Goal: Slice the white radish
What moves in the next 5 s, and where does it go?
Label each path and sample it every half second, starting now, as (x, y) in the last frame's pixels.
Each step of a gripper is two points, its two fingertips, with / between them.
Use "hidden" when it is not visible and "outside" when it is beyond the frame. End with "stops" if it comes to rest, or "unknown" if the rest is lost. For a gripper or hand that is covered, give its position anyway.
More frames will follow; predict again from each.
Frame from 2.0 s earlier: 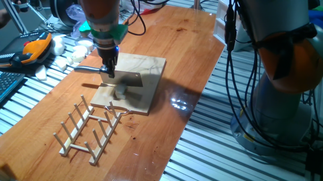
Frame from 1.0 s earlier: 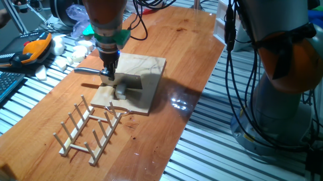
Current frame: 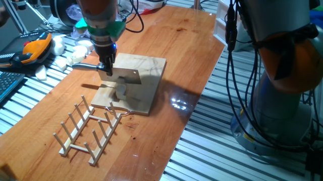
steel cleaver: (113, 74) (113, 74) (113, 72) (113, 70) (117, 70) (120, 71) (121, 72) (122, 73) (121, 73) (117, 72) (113, 70)
gripper: (108, 74)/(109, 74) (108, 76)/(108, 75) (108, 76)/(108, 76) (109, 70)/(109, 70) (113, 71)/(113, 71) (115, 72)/(116, 72) (118, 75)/(118, 74) (118, 76)/(118, 76) (118, 76)/(118, 76) (115, 73)/(115, 73) (108, 72)/(108, 72)

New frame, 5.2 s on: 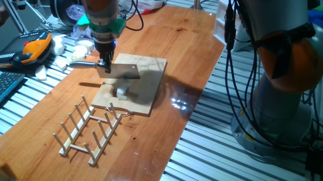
white radish slice: (127, 81) (127, 81) (127, 81) (127, 81) (127, 81) (125, 80) (124, 80) (124, 80) (124, 80) (122, 79) (118, 81)

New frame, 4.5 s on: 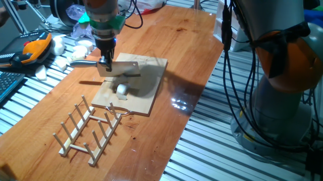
white radish slice: (122, 79) (118, 81) (115, 83) (114, 82) (114, 82) (114, 82) (114, 82) (114, 82) (114, 83) (112, 82) (111, 80)
gripper: (108, 71)/(108, 71) (105, 72)/(105, 71) (106, 77)/(106, 77) (107, 70)/(107, 69) (108, 73)/(108, 73) (107, 73)/(108, 72) (110, 70)/(110, 70) (112, 71)/(112, 71) (113, 73)/(113, 73) (114, 76)/(114, 76) (114, 77)/(114, 77)

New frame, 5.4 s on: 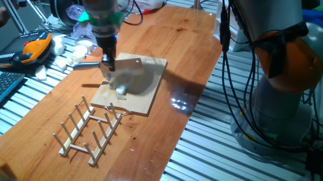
steel cleaver: (115, 67) (114, 67) (117, 71) (119, 74) (120, 75) (119, 74) (115, 71) (112, 71) (113, 73) (115, 76) (112, 70)
white radish slice: (110, 79) (108, 78) (111, 82) (113, 84) stops
gripper: (111, 71)/(111, 70) (110, 70)/(110, 70) (113, 75)/(114, 74) (115, 77)/(115, 77) (116, 78)/(116, 78) (115, 78)/(116, 77) (111, 74)/(111, 73) (109, 72)/(109, 72) (110, 76)/(110, 75) (112, 79)/(112, 79) (108, 72)/(108, 72)

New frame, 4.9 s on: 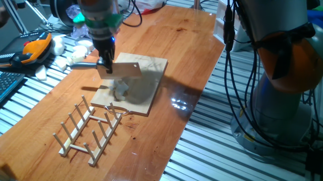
steel cleaver: (113, 70) (109, 70) (111, 69) (110, 64) (111, 65) (111, 65) (108, 65) (95, 66) (85, 72) (79, 84) (82, 91)
gripper: (109, 73)/(109, 72) (105, 72)/(105, 72) (106, 69)/(107, 69) (106, 65)/(106, 64) (106, 66)/(107, 66) (106, 67)/(107, 66) (106, 67)/(106, 66) (87, 62)/(88, 62) (80, 71)/(80, 71) (73, 86)/(74, 86) (78, 90)/(79, 89)

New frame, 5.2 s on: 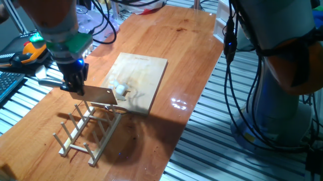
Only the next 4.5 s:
steel cleaver: (85, 93) (89, 99) (92, 104) (93, 107) (92, 108) (91, 108) (89, 109) (90, 112) (92, 110) (92, 110)
gripper: (80, 92)/(80, 92) (85, 99)/(85, 99) (88, 104)/(89, 104) (90, 107)/(90, 106) (90, 108)/(90, 108) (90, 109)/(91, 108) (84, 108)/(88, 102) (80, 104)/(85, 98) (80, 94)/(85, 88) (85, 70)/(85, 70)

